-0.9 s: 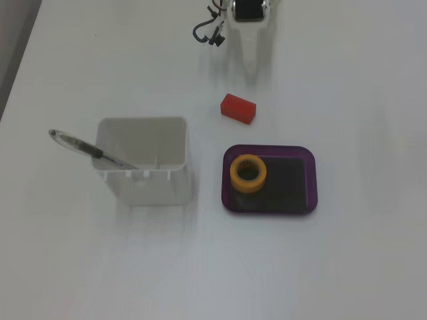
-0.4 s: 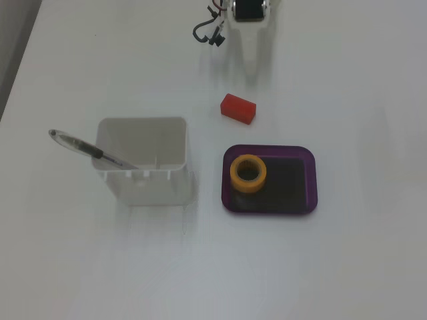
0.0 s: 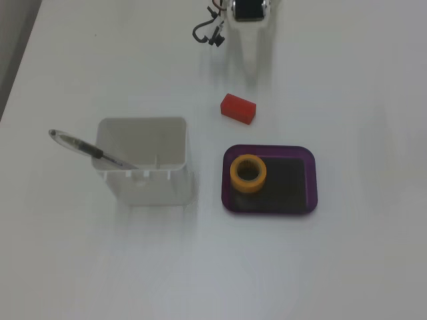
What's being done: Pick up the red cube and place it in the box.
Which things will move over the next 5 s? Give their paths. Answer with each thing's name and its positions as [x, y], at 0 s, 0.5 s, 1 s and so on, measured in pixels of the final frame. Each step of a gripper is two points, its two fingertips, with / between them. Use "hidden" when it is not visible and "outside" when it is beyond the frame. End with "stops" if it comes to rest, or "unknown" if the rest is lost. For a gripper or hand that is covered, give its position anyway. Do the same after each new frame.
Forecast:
red cube: [238, 109] [238, 109] [238, 109] [238, 109] [246, 107] [285, 96] [307, 129] [298, 165] [296, 171] [288, 180] [286, 182]
gripper: [248, 70]/[248, 70] [251, 61]/[251, 62] [265, 94]/[257, 107] [235, 98]/[223, 113] [240, 104]/[231, 115] [280, 98]/[278, 102] [307, 132]/[309, 136] [292, 172]/[293, 176] [294, 174]/[295, 178] [288, 164]/[290, 174] [298, 123]/[301, 134]

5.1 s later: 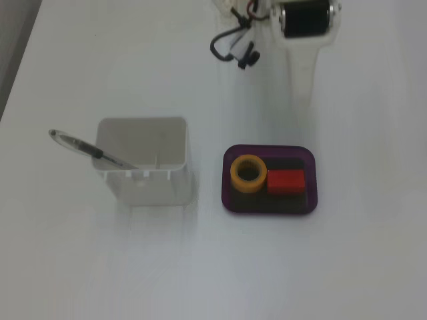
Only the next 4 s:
gripper: [298, 103]/[301, 113] [273, 22]/[273, 27] [262, 49]/[261, 54] [255, 62]/[254, 66] [253, 66]/[252, 69] [253, 64]/[253, 64] stops

